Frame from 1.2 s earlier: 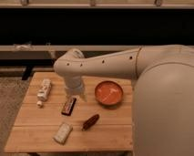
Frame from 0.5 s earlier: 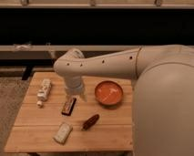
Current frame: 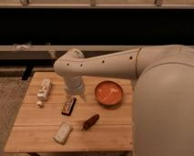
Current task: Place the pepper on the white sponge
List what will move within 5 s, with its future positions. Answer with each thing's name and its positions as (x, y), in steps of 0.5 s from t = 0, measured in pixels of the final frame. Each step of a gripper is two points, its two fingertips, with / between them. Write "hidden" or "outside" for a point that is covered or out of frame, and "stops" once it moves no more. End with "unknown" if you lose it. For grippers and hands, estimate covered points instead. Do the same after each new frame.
dark red pepper: (91, 122) (91, 122) (91, 122) (91, 122) (91, 122) (90, 122) (90, 123) (89, 123) (93, 117) (98, 105) (103, 98)
robot's right gripper: (68, 103)/(87, 101) (68, 103)/(87, 101) (68, 103)/(87, 101) (74, 105)/(92, 103) (80, 110)/(98, 112) (83, 115)/(100, 118) (86, 120)/(102, 124) (89, 122)/(98, 124) (94, 117)/(95, 117) (98, 104)/(99, 104) (102, 95)/(103, 95)

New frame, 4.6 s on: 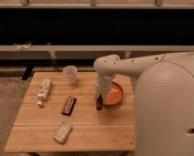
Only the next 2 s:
dark red pepper: (99, 103) (104, 97) (103, 95) (102, 94) (101, 93)
robot's right gripper: (99, 102)/(100, 102) (102, 95)/(104, 95) (98, 93)/(109, 94) (97, 90)/(115, 89) (100, 86)/(117, 86)

